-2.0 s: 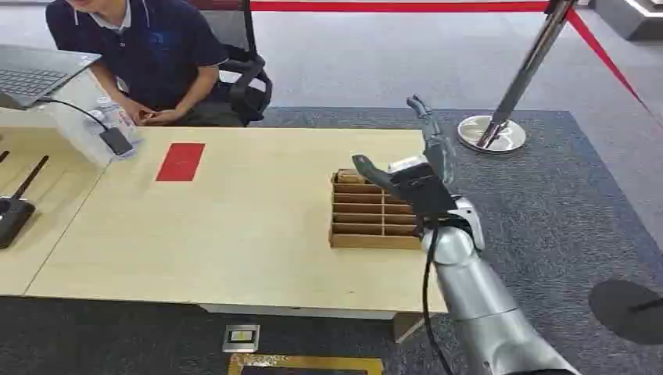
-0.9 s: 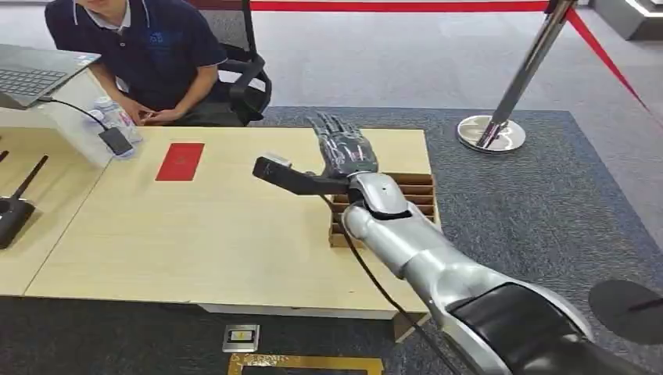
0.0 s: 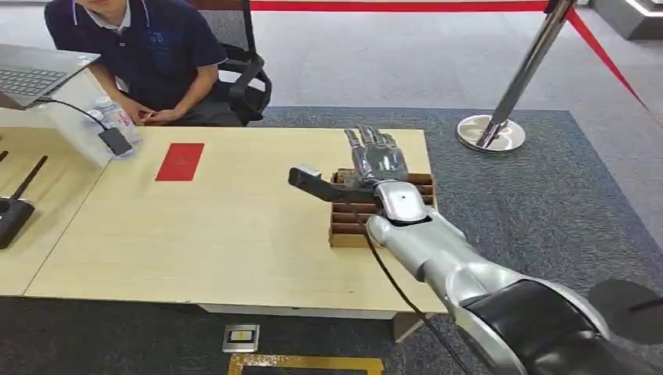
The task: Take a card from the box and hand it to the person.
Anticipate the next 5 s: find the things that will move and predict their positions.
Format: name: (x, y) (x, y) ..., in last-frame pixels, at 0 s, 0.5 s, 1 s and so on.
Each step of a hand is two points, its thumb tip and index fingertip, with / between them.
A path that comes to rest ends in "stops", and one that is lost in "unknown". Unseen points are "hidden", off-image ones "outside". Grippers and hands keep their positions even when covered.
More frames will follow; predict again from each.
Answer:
five-fingered robot hand: (345, 179)/(347, 131) (341, 177)/(339, 157) (359, 180)/(355, 154) (359, 181)/(355, 157) (354, 181)/(351, 160) (354, 184)/(351, 164) (355, 184)/(353, 164) (354, 184)/(351, 165) (352, 184)/(349, 167) (351, 184)/(347, 170) (347, 182)/(343, 170)

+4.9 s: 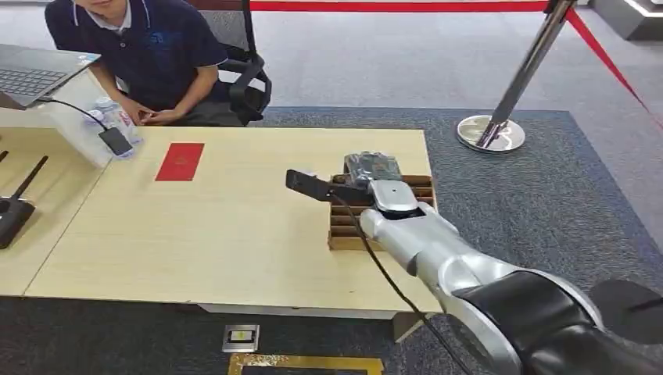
small tan card: (351, 180) (340, 170) (324, 156) (302, 139) (283, 127) (207, 139) (201, 143) (195, 148) (221, 146) (229, 119) (184, 106)
five-fingered robot hand: (349, 184)/(346, 172) (337, 173)/(333, 162) (321, 159)/(316, 148) (300, 142)/(295, 132) (281, 131)/(276, 121) (206, 141)/(199, 132) (200, 146)/(193, 137) (195, 151)/(186, 143) (227, 151)/(219, 136) (213, 165)/(240, 96) (372, 198)/(397, 111)
human hand on the left: (154, 113)/(141, 123) (152, 112)/(140, 123) (150, 111)/(139, 123) (152, 111)/(139, 123) (156, 113)/(141, 123) (161, 115)/(143, 124) (152, 113)/(138, 122) (144, 111)/(133, 119) (144, 111)/(133, 119) (154, 110)/(140, 122) (157, 97)/(149, 116)
human hand on the right: (148, 114)/(140, 121) (150, 113)/(147, 124) (189, 115)/(204, 121) (247, 121)/(279, 120) (252, 125)/(266, 135) (235, 123)/(245, 138) (211, 136)/(212, 151) (186, 149)/(180, 164) (207, 149)/(195, 155) (227, 115)/(220, 127) (186, 99)/(179, 113)

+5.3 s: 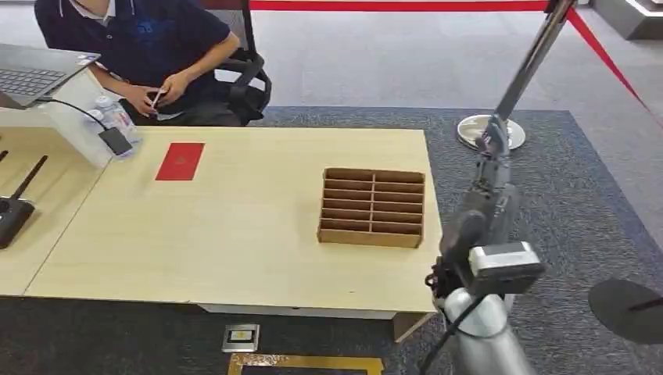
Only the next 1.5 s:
small tan card: (156, 97) (138, 97) hidden hidden
five-fingered robot hand: (467, 218)/(491, 120) (628, 263)/(636, 197) outside outside
human hand on the left: (159, 90)/(154, 112) (143, 89)/(139, 110) (96, 67)/(90, 82) (49, 45)/(40, 54)
human hand on the right: (162, 89)/(154, 105) (141, 97)/(136, 106) (157, 110)/(156, 118) (174, 123)/(176, 131)

